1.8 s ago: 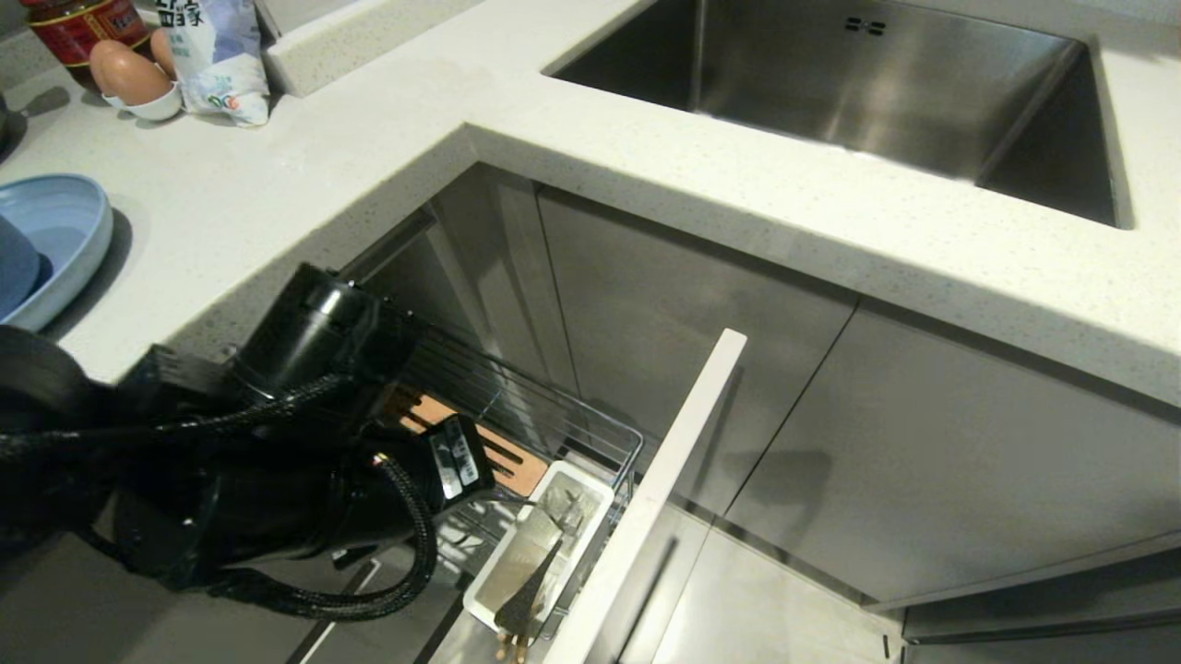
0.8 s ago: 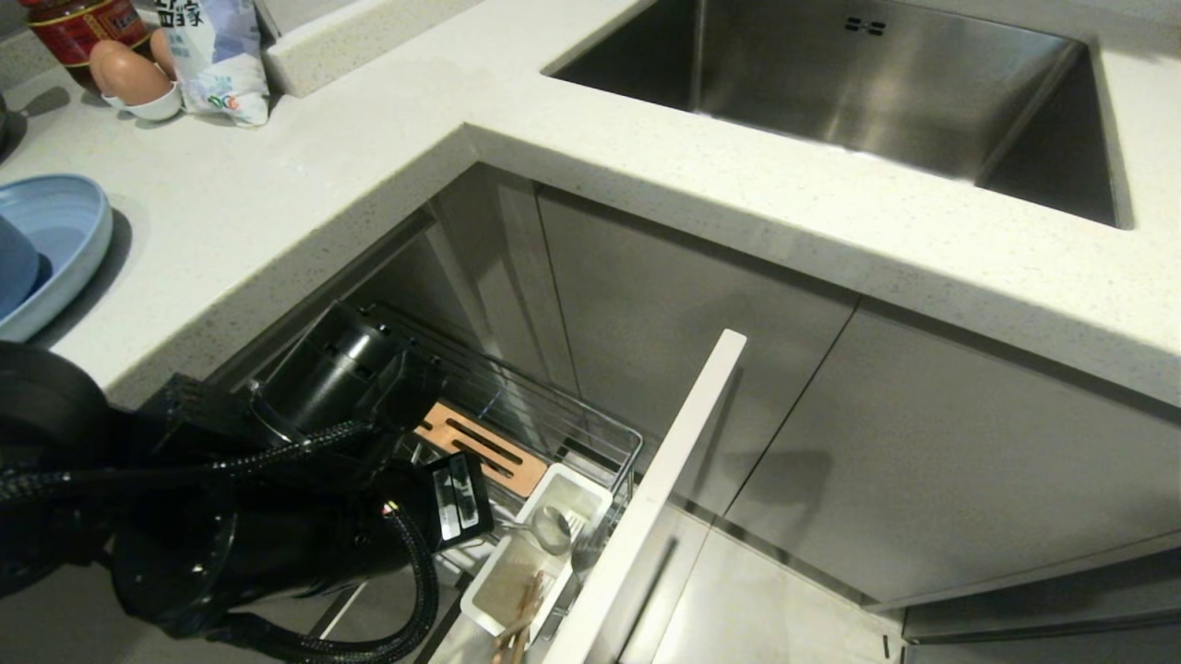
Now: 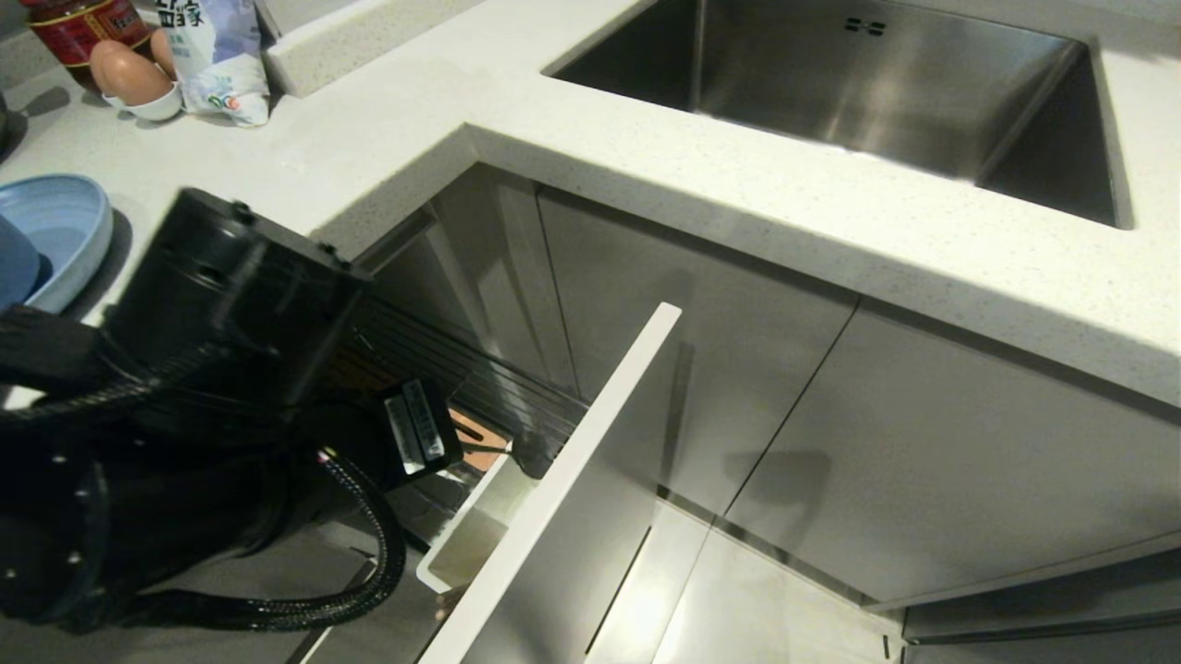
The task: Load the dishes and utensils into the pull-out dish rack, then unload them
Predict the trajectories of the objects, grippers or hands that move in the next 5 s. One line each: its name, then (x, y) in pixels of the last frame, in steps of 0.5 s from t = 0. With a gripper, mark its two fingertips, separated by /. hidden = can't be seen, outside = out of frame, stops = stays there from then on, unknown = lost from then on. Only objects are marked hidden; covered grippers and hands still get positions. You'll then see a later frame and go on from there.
robot's left gripper: (427, 437)/(429, 437) (320, 281)/(322, 280) outside outside stops

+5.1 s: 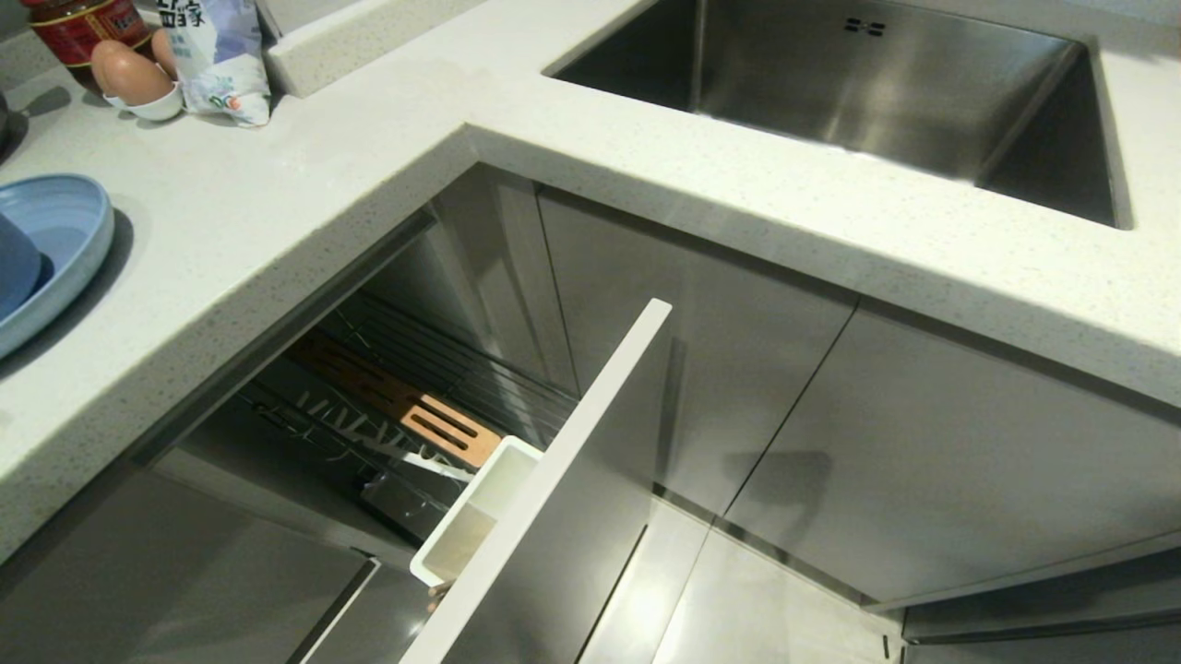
pull-out dish rack drawer: (454, 492) (454, 492) (454, 492) (454, 492) (454, 492) (454, 492) (452, 490) (435, 472) (413, 450) (392, 426) (372, 405)
robot's left gripper: outside outside outside outside (534, 269)/(536, 268) (663, 488)/(666, 488) (632, 511)/(635, 511) (574, 470)/(576, 470) (497, 440)/(500, 440) (425, 400)/(427, 400) (385, 373)/(387, 373)

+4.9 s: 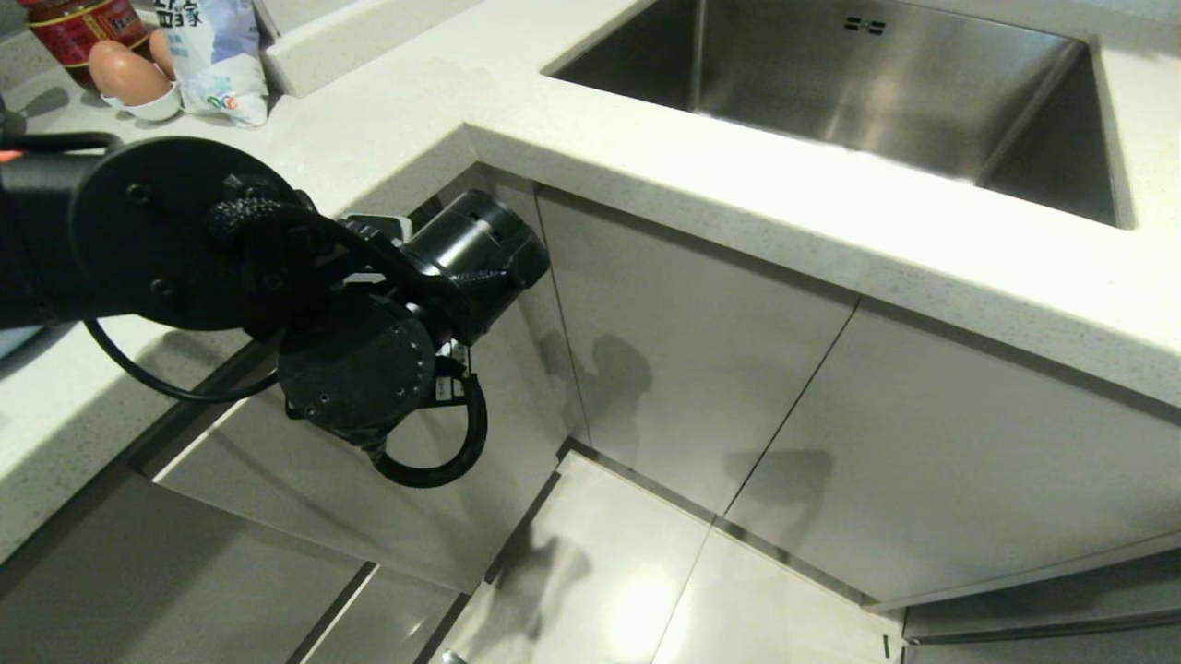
robot's left gripper: (383, 373)/(385, 373) (402, 378)/(405, 378) (363, 325)/(366, 325) (62, 119)/(65, 118) outside outside outside outside outside outside outside

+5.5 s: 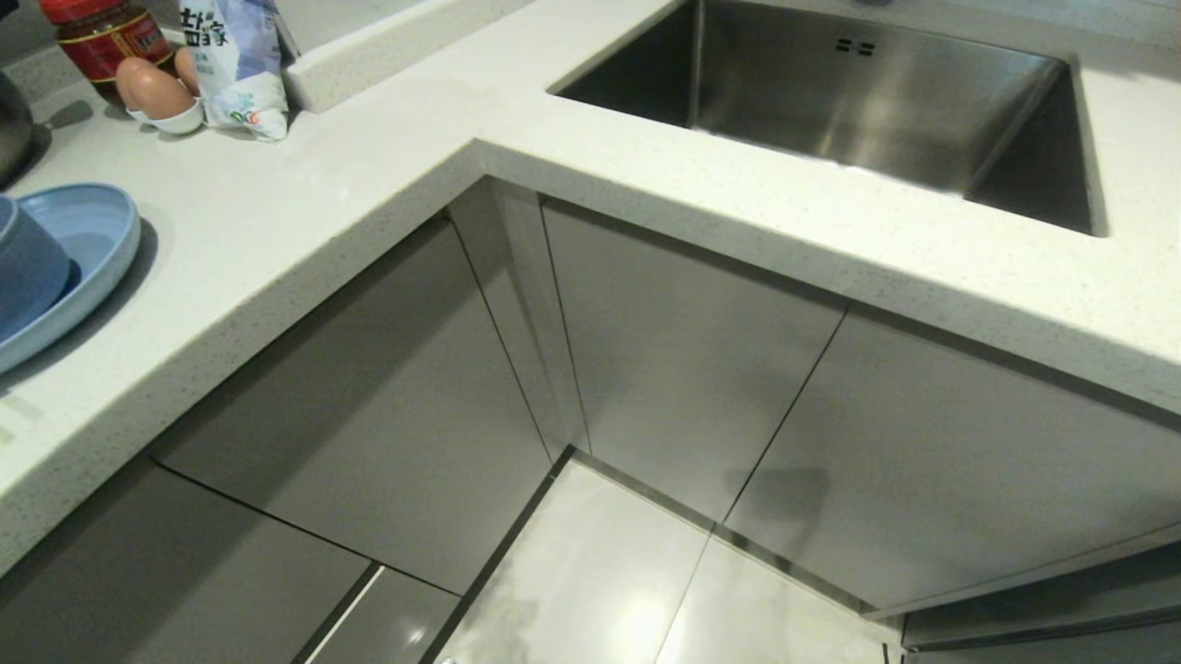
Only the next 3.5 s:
pull-out dish rack drawer: (373, 402) (404, 430) (427, 459) (445, 485) (459, 509) (470, 531) (478, 546) (478, 546)
metal spoon: hidden hidden (37, 398) (75, 401) (137, 407) (182, 417) (212, 424) (213, 424)

